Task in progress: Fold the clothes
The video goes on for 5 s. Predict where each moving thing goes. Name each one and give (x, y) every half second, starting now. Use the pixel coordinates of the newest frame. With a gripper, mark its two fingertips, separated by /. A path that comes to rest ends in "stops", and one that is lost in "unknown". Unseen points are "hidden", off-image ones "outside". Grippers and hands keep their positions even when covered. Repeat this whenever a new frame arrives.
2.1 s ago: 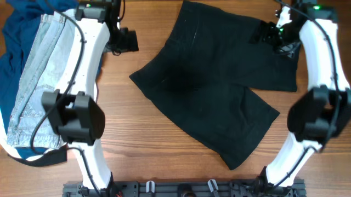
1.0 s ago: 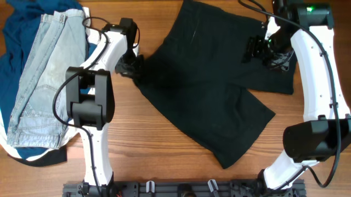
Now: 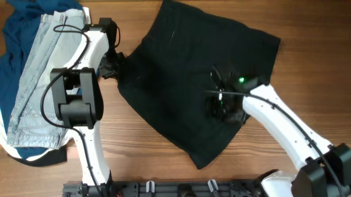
black shorts: (194, 76) (194, 76) (196, 77) (199, 80) (205, 79) (213, 74) (216, 72) stops
robot's left gripper: (117, 77)/(118, 77) (117, 77)/(118, 77) (117, 77)/(117, 77) (116, 93)/(117, 93) (137, 99)/(137, 99) (143, 98)/(144, 98) (146, 92)/(147, 92) stops
robot's right gripper: (208, 118)/(230, 121) (197, 146)/(216, 145) (204, 136)/(219, 137) (218, 126)/(232, 129) (242, 104)/(254, 110) (254, 92)/(270, 100) (251, 137)/(266, 150) (252, 141)/(263, 155) (250, 138)/(257, 150) (248, 142)/(256, 155) (245, 147)/(245, 147)

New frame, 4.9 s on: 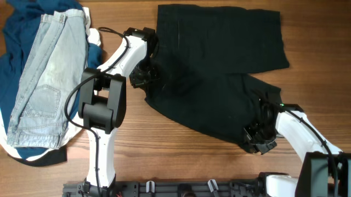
black shorts: (218, 71) (216, 68) (200, 58) (198, 59) (197, 58) stops
robot's left gripper: (147, 90)/(147, 90) (142, 87)/(142, 87) (126, 68)/(126, 68) (122, 79)/(122, 79) (124, 71)/(124, 71) (121, 47)/(121, 47) (117, 49)/(130, 37) (109, 57)/(131, 45) (112, 48)/(136, 38) (127, 61)/(127, 61) (129, 49)/(129, 49)
robot's right gripper: (246, 145)/(249, 150) (246, 137)/(246, 137) (276, 93)/(276, 93) (279, 82)/(279, 82) (263, 43)/(264, 43) (250, 36)/(250, 36) (242, 38)/(253, 42) (243, 42)/(262, 49) (244, 36)/(263, 42) (245, 43)/(245, 43) (235, 49)/(235, 49)

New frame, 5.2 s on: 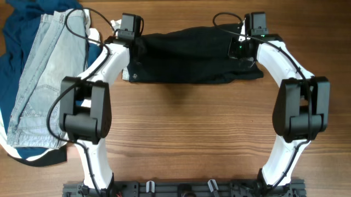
black shorts: (195, 57) (195, 57) (195, 57) (194, 58) (191, 59) (188, 61) (186, 62) (187, 62) (188, 62) (188, 64) (172, 57)
robot's left gripper: (131, 47)/(131, 47) (134, 48)/(135, 48) (133, 52)/(135, 52) (133, 54)/(135, 53) (133, 55)/(134, 54) (116, 79)/(139, 74) (110, 72)/(135, 62) (111, 77)/(132, 67) (126, 73)/(129, 72) (124, 75)/(125, 75) (117, 46)/(117, 46)
robot's right gripper: (233, 52)/(233, 52) (230, 47)/(232, 48) (228, 54)/(229, 54) (227, 55)/(228, 55) (228, 35)/(230, 36) (223, 42)/(230, 44) (218, 20)/(235, 20) (212, 34)/(229, 34) (212, 34)/(228, 34) (213, 29)/(225, 28) (218, 44)/(219, 44)

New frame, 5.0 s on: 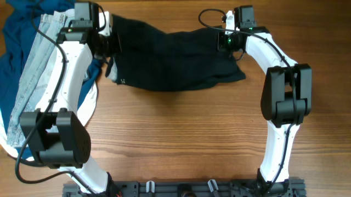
black shorts: (172, 57) (168, 50) (180, 52) (192, 54) (202, 55) (201, 55) (199, 55) (192, 51) (203, 36) (263, 26) (292, 30)
robot's left gripper: (117, 46)/(117, 46) (118, 32)/(119, 32) (184, 34)/(184, 34) (198, 43)/(199, 42) (207, 39)/(231, 40) (140, 32)/(164, 23) (101, 44)/(125, 32) (101, 47)/(125, 35) stops
robot's right gripper: (218, 44)/(219, 44) (216, 51)/(216, 51) (211, 52)/(211, 52) (233, 19)/(233, 19) (262, 6)/(263, 6) (240, 27)/(258, 34) (218, 52)/(238, 54) (207, 60)/(210, 61) (217, 32)/(217, 33) (289, 17)/(289, 18) (313, 27)/(313, 29)

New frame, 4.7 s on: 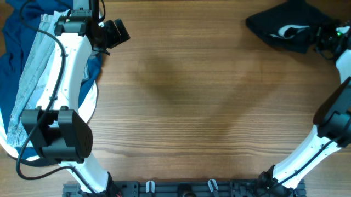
black shorts: (291, 26) (293, 32) stops
robot's left gripper: (101, 47)/(125, 35) (101, 47)/(125, 35) (101, 48)/(125, 35) (101, 48)/(126, 35) (101, 48)/(126, 35) (101, 48)/(126, 36) (101, 48)/(126, 35) (101, 48)/(126, 35) (101, 48)/(125, 35) (99, 42)/(125, 32) (85, 89)/(112, 82)
robot's right gripper: (310, 23)/(310, 24) (311, 25)/(309, 42) (317, 32)/(327, 52) (277, 49)/(306, 42) (276, 68)/(310, 54) (261, 77)/(296, 68) (248, 104)/(277, 101) stops

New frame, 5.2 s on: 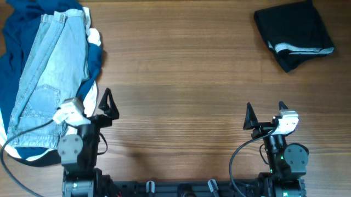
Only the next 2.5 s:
robot's left gripper: (81, 95)/(108, 89) (80, 101)/(108, 98) (85, 106)/(112, 102) stops

